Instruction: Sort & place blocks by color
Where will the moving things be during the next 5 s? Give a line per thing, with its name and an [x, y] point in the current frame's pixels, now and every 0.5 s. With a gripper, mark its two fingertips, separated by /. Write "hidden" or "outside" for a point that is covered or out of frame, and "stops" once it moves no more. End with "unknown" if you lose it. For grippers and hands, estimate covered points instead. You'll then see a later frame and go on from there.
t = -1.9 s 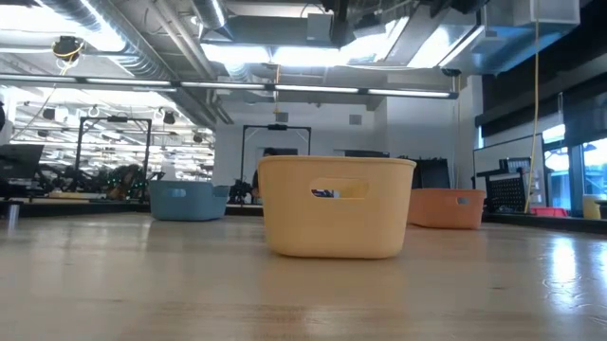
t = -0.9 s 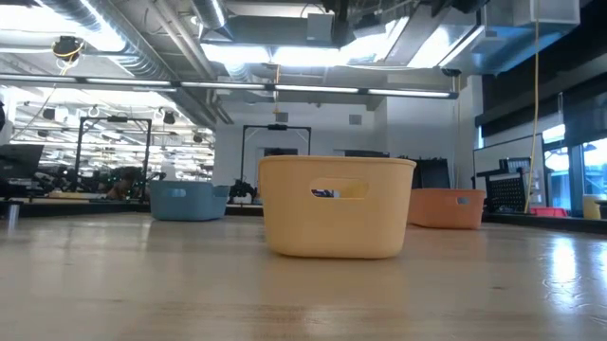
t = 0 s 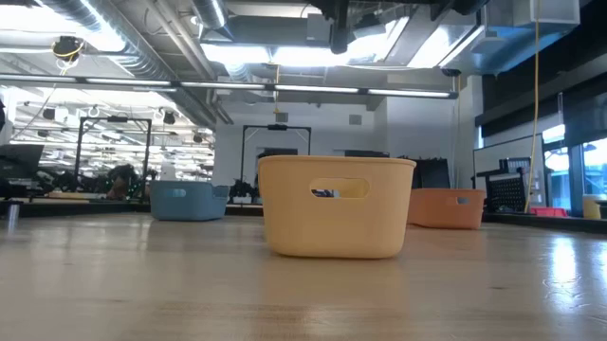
teal block: hidden hidden hidden [184, 63] [182, 97] [170, 152] hidden hidden hidden hidden hidden
robot's left gripper: outside outside outside [205, 46]/[208, 40] [191, 106]/[198, 98] [177, 162]/[183, 159] [181, 193]/[184, 192] [179, 204]/[181, 204] [177, 199]/[182, 200] [245, 113]/[254, 101] [242, 1]/outside
robot's right gripper: outside outside outside outside/[359, 9] outside/[378, 19] outside/[381, 26] outside/[382, 28] outside/[382, 29] [375, 1]/[382, 29] [375, 1]/[382, 29] outside/[380, 25]

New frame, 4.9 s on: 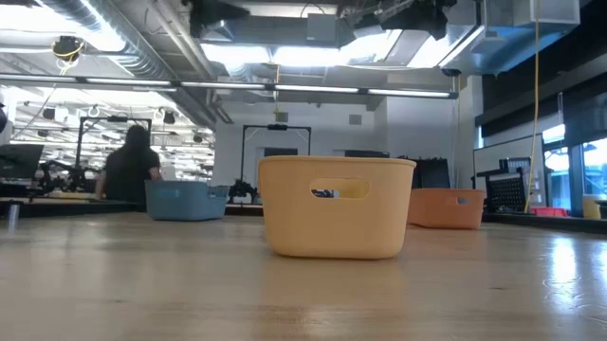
purple block: hidden hidden hidden hidden hidden hidden hidden [505, 117] [414, 57] [353, 17] [354, 17]
robot's left gripper: [249, 10]/outside outside outside outside outside outside outside outside outside stops
robot's right gripper: outside/[381, 27] outside/[376, 16] outside/[377, 5] outside/[597, 95] outside outside outside outside [359, 72]/[360, 79] [334, 22]/[335, 29] [334, 23]/[335, 30]

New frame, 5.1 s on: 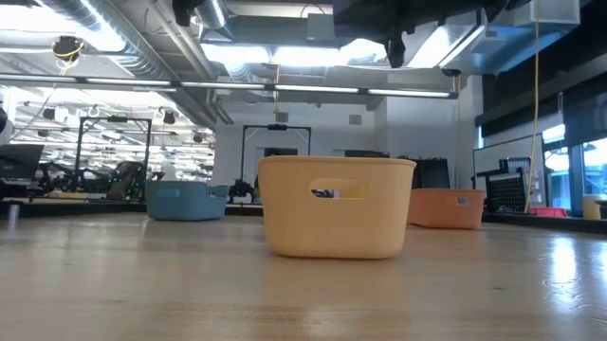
purple block: [355, 17] [380, 95] [426, 168] hidden hidden hidden hidden hidden hidden hidden hidden
robot's left gripper: outside outside outside outside outside outside [236, 51]/[240, 27] [233, 47]/[239, 24] [235, 50]/[240, 27] [236, 49]/[242, 23] [232, 53]/[240, 28]
robot's right gripper: [334, 24]/[336, 30] [374, 106]/[377, 110] [441, 191]/[446, 192] [432, 207]/[441, 209] [427, 201]/[443, 204] [412, 168]/[427, 173] [356, 93]/[365, 104] [355, 95]/[364, 107] [342, 95]/[351, 106] [320, 159]/[329, 166] [317, 197]/[317, 197]

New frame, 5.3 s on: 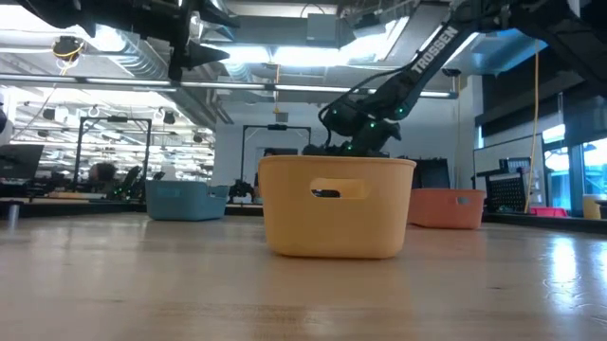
purple block: hidden hidden hidden hidden [475, 234] [523, 238] [523, 238] [523, 238] [530, 239] [530, 200] [484, 133]
robot's left gripper: [231, 53]/[240, 27] [231, 53]/[240, 26] [231, 53]/[240, 26] [232, 52]/[240, 25] [232, 51]/[240, 24] [233, 44]/[240, 16] [234, 42]/[240, 14] [234, 42]/[240, 14] [234, 42]/[240, 14] [239, 33]/[242, 2] [243, 9]/outside
robot's right gripper: [317, 208]/[317, 208] [335, 215]/[335, 215] [373, 221]/[373, 221] [408, 226]/[408, 226] [523, 225]/[523, 225] [501, 139]/[497, 142] [521, 198]/[476, 202] [557, 256]/[499, 247] [545, 263]/[515, 254] [601, 224]/[584, 223] [382, 75]/[384, 89]

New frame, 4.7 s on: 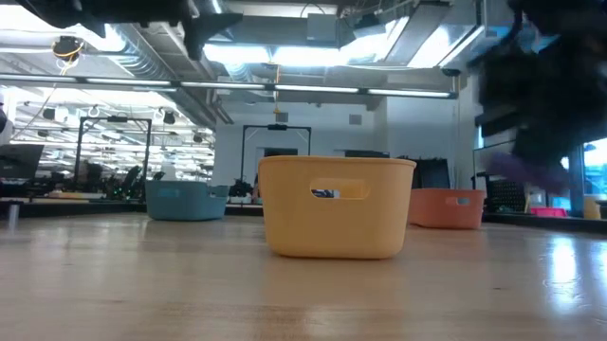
purple block: [527, 173] [455, 106] [384, 38] [382, 67] [429, 159] hidden hidden hidden hidden hidden hidden
robot's left gripper: [243, 15]/outside [244, 9]/outside [244, 9]/outside [244, 10]/outside [244, 11]/outside [243, 16]/outside [243, 16]/outside [244, 14]/outside [243, 14]/outside [244, 14]/outside [204, 49]/[197, 13]
robot's right gripper: [518, 169]/[513, 181] [350, 28]/[352, 40] outside/[343, 11] [343, 11]/[344, 23] [422, 161]/[430, 162] [434, 205]/[443, 206] [425, 193]/[447, 198] [386, 33]/[389, 63] outside/[380, 6] stops

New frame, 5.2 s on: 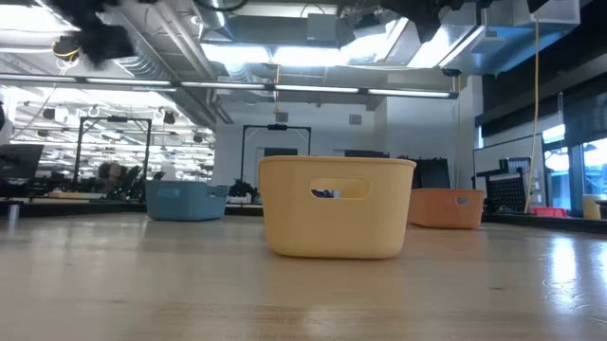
robot's left gripper: [100, 66]/[73, 23] outside outside outside outside outside outside outside outside outside outside

